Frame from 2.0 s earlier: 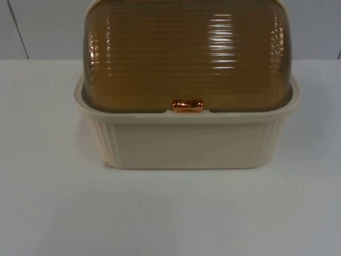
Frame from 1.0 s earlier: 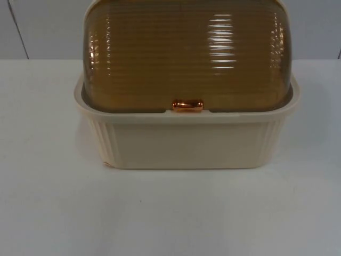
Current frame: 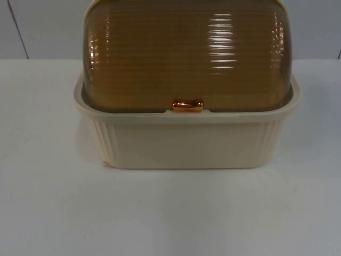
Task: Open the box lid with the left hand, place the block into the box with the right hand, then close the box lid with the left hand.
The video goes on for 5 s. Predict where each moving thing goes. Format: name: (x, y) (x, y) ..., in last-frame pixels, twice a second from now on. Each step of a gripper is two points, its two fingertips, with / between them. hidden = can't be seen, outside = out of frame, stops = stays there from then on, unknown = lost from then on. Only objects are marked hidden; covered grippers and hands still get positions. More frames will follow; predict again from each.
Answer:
robot's left gripper: outside outside outside/(124, 63) (183, 48)/(178, 115) (199, 45)/(199, 111) (201, 93)/(202, 104) (206, 111)/(206, 111) (190, 121)/(190, 121) (180, 117)/(180, 117) (184, 124)/(184, 124) (192, 115)/(192, 115)

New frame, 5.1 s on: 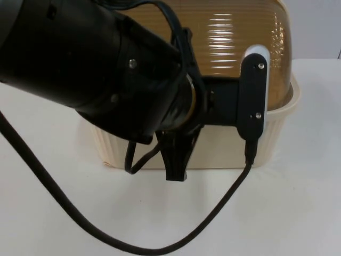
amber translucent ribbed lid: (188, 54) (188, 54) (188, 54) (188, 54) (188, 50) (188, 39) (188, 30) (188, 23) (188, 17) stops
cream plastic box: (188, 109) (188, 109) (188, 109) (188, 109) (188, 108) (188, 106) (189, 104) (190, 103) stops
robot's left gripper: (192, 116)/(192, 116) (195, 122)/(195, 122) (193, 126)/(193, 126) (192, 123)/(192, 123) (187, 120)/(187, 120) (203, 92)/(203, 92) (203, 77)/(203, 77) (196, 37)/(196, 37) (177, 13)/(177, 13) outside outside

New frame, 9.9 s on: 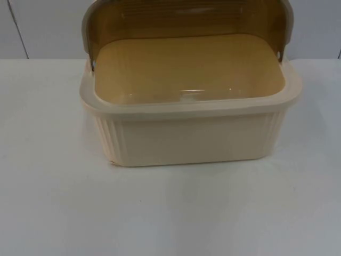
red block: hidden hidden hidden hidden hidden hidden hidden hidden (279, 1) (244, 24) (224, 48)
robot's right gripper: outside outside outside outside outside outside outside outside outside (235, 17)/(262, 9) (216, 59)/(239, 53)

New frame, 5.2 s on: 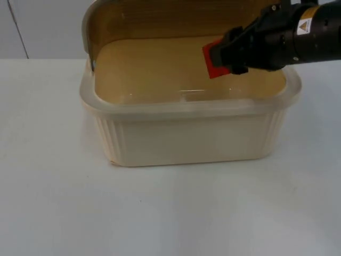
red block: (219, 58) (215, 69) hidden hidden hidden hidden hidden hidden hidden hidden hidden
robot's right gripper: (214, 57)/(237, 51) (210, 68)/(234, 62) (213, 79)/(257, 69) (262, 26)/(316, 17) outside outside outside outside outside outside outside

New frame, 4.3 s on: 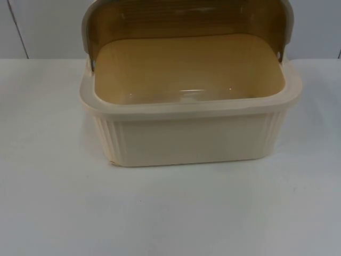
amber translucent ribbed lid: (188, 17) (188, 17) (188, 17) (188, 17) (188, 18) (189, 21) (190, 29) (190, 52) stops
robot's left gripper: outside outside outside outside outside (207, 7)/(207, 7) (199, 46)/(199, 46) (189, 91)/(189, 91) (212, 65)/(212, 65) outside outside

